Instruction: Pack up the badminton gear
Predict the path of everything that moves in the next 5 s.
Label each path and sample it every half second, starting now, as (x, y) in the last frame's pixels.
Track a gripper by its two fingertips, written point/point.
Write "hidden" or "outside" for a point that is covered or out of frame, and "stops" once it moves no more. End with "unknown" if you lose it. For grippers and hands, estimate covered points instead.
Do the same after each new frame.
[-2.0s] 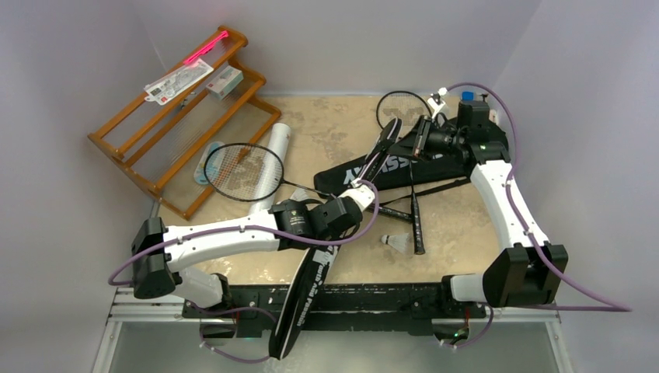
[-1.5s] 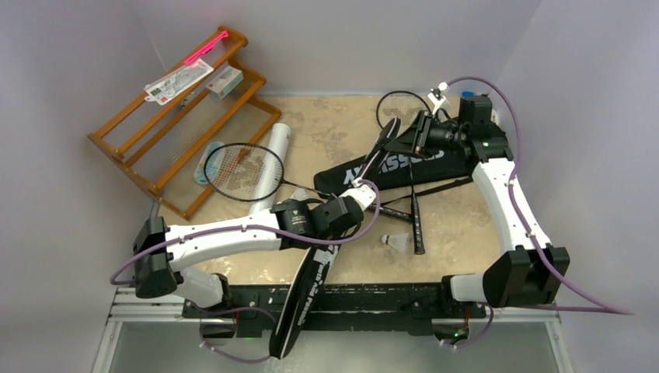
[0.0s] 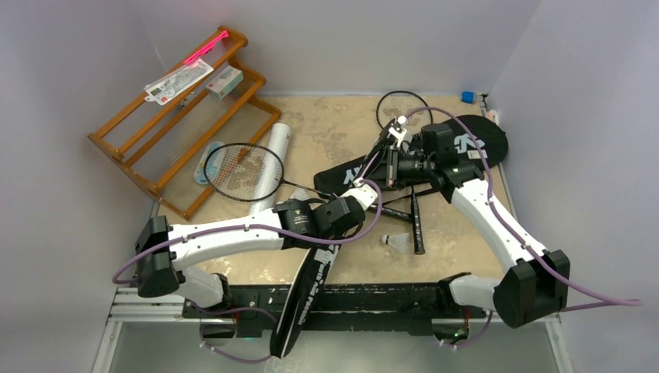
black SPORT racket bag: (334, 235) (334, 235) (334, 235) (342, 219) (357, 192) (367, 167) (346, 188) (339, 212) (338, 218) (321, 209) (304, 197)
black badminton racket: (409, 161) (409, 161) (409, 161) (409, 161) (409, 161) (409, 161) (406, 162) (405, 169) (406, 175) stops
left gripper: (349, 200)/(357, 204) (349, 200)/(357, 204) (349, 200)/(357, 204) (356, 192)/(363, 197) (368, 178)/(373, 184) (377, 162)/(380, 169) (353, 187)/(355, 194) (335, 214)/(337, 222) (325, 215)/(327, 222) (306, 203)/(309, 211) (290, 190)/(293, 198)
right gripper: (368, 170)/(370, 178) (375, 161)/(378, 168) (383, 151)/(386, 158) (395, 152)/(400, 163) (413, 159)/(419, 175) (428, 165)/(437, 186) (421, 182)/(427, 202) (408, 201)/(417, 217) (398, 203)/(401, 219) (392, 197)/(386, 215) (392, 176)/(401, 195)

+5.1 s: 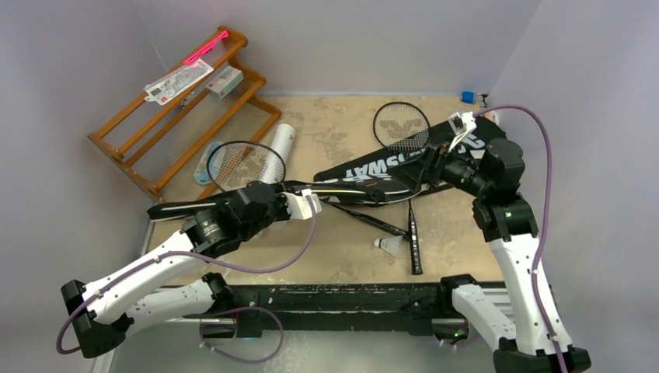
black SPORT racket bag: (301, 195) (305, 194) (314, 186) stops
black badminton racket: (292, 188) (297, 182) (304, 174) stops
left gripper: (286, 188)/(289, 195) (312, 185)/(314, 193) (323, 180)/(325, 188) stops
right gripper: (393, 168)/(407, 188) (395, 181)/(400, 198) (395, 182)/(392, 200) (385, 179)/(388, 197) (381, 179)/(386, 194) (379, 180)/(384, 195) (379, 180)/(384, 195) (382, 180)/(386, 193) (382, 182)/(384, 193) (378, 185)/(379, 193) (371, 187)/(372, 194)

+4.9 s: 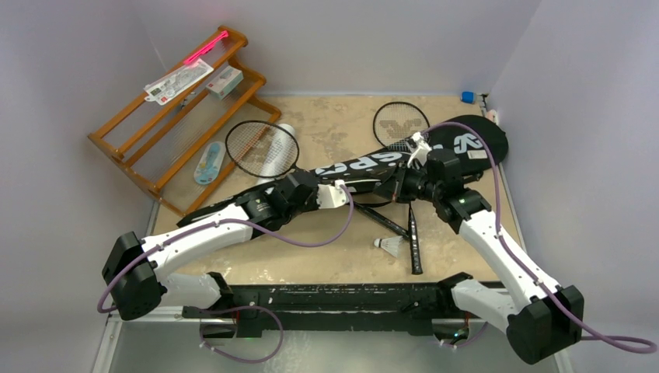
black SPORT racket bag: (316, 186) (317, 188) (320, 188) (329, 183) (327, 183) (331, 183) (337, 183) (353, 180) (378, 180) (395, 178) (397, 174)
black badminton racket: (406, 175) (406, 175) (406, 175) (406, 172) (408, 167) (408, 166) stops
left gripper: (323, 180)/(325, 188) (325, 181)/(328, 191) (328, 176)/(330, 197) (330, 164)/(327, 204) (311, 186)/(314, 203) (316, 188)/(321, 199) (330, 181)/(335, 191) (342, 170)/(346, 184) (343, 169)/(342, 187) (335, 172)/(331, 197) (313, 175)/(311, 210)
right gripper: (375, 186)/(376, 193) (360, 186)/(361, 193) (354, 183)/(355, 190) (368, 176)/(369, 183) (369, 174)/(370, 180) (369, 172)/(370, 178) (370, 168)/(371, 174) (372, 165)/(373, 171) (376, 165)/(377, 171) (385, 177)/(384, 185) (397, 198)/(392, 209)

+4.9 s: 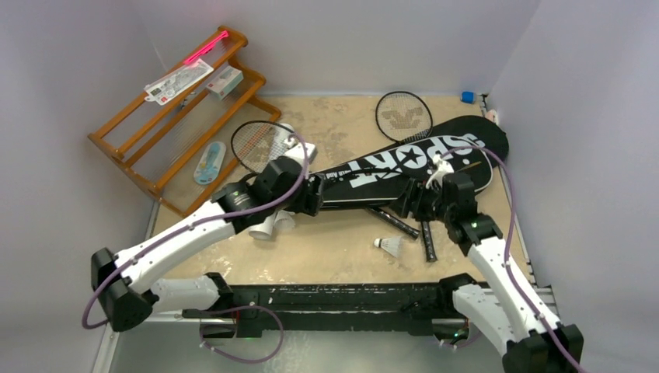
black SPORT racket bag: (397, 174) (397, 174) (397, 174) (397, 174) (397, 173) (399, 172) (410, 172) (410, 171) (406, 171) (420, 171) (437, 170)
left gripper: (319, 178)/(315, 213) (294, 167)/(301, 199) (270, 156)/(286, 185) (268, 152)/(287, 182) (270, 156)/(289, 186) (281, 186)/(287, 197) (290, 192)/(292, 199) (290, 194)/(291, 200) (286, 193)/(287, 200) (304, 183)/(304, 201) (324, 171)/(325, 202)
right gripper: (396, 198)/(391, 209) (399, 197)/(395, 209) (402, 196)/(398, 209) (406, 197)/(402, 210) (406, 196)/(403, 208) (405, 197)/(402, 206) (361, 201)/(358, 209) (302, 200)/(301, 208) (291, 201)/(291, 210) (335, 205)/(337, 216) (386, 211)/(391, 222)

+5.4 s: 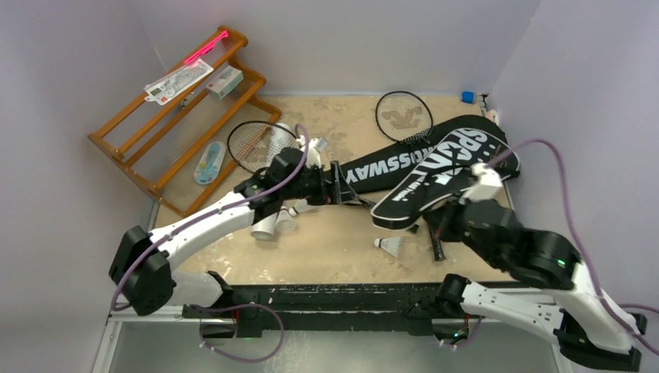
black SPORT racket bag: (449, 170) (457, 175) (458, 182) (452, 178) (419, 175) (407, 168) (414, 159) (436, 160) (429, 168) (429, 168) (454, 166)
black CROSSWAY racket bag: (422, 158) (420, 158) (420, 158) (410, 162) (362, 161) (355, 156) stops
black badminton racket: (308, 171) (308, 171) (308, 171) (308, 171) (294, 179) stops
black badminton racket: (416, 164) (416, 164) (416, 164) (410, 167) (369, 160) (361, 155) stops
white shuttlecock: (302, 205) (302, 205) (302, 205) (302, 205) (276, 216) (276, 221) stops
white shuttlecock: (285, 221) (285, 221) (285, 221) (285, 221) (256, 229) stops
left gripper: (339, 163)/(341, 203) (366, 141)/(359, 171) (370, 138)/(360, 165) (350, 154)/(346, 173) (309, 168)/(302, 175) stops
right gripper: (424, 214)/(430, 227) (451, 220)/(459, 235) (452, 233)/(461, 245) (442, 231)/(450, 243) (432, 229)/(440, 241) (421, 223)/(425, 235) (434, 194)/(439, 206) (472, 183)/(478, 196) (454, 148)/(458, 166) (396, 154)/(405, 162) (414, 153)/(424, 160)

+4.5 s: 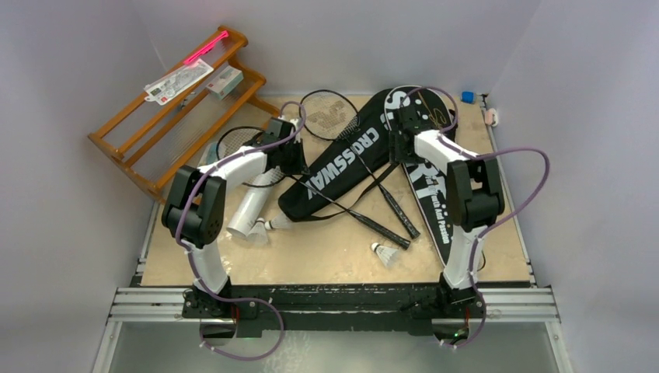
black SPORT racket bag: (429, 168) (456, 166) (470, 166) stops
black badminton racket: (295, 180) (295, 178) (295, 183) (295, 183) (295, 183) (303, 165) (341, 139) (410, 154) (437, 162) stops
white shuttlecock: (385, 253) (385, 253) (385, 253) (385, 253) (385, 253) (375, 252) (357, 250) stops
left gripper: (308, 169)/(301, 175) (308, 169)/(301, 175) (308, 165)/(302, 171) (297, 138)/(301, 160) (270, 153)/(275, 181) (262, 162)/(267, 193) (280, 164)/(282, 193) (316, 169)/(312, 194) (329, 174)/(322, 197) stops
right gripper: (392, 155)/(402, 162) (416, 152)/(425, 160) (420, 138)/(429, 144) (362, 160)/(369, 177) (320, 183)/(332, 201) (315, 172)/(325, 183) (348, 152)/(355, 157) (409, 165)/(416, 167) (429, 165)/(439, 167) (386, 168)/(397, 172) (369, 167)/(381, 176)

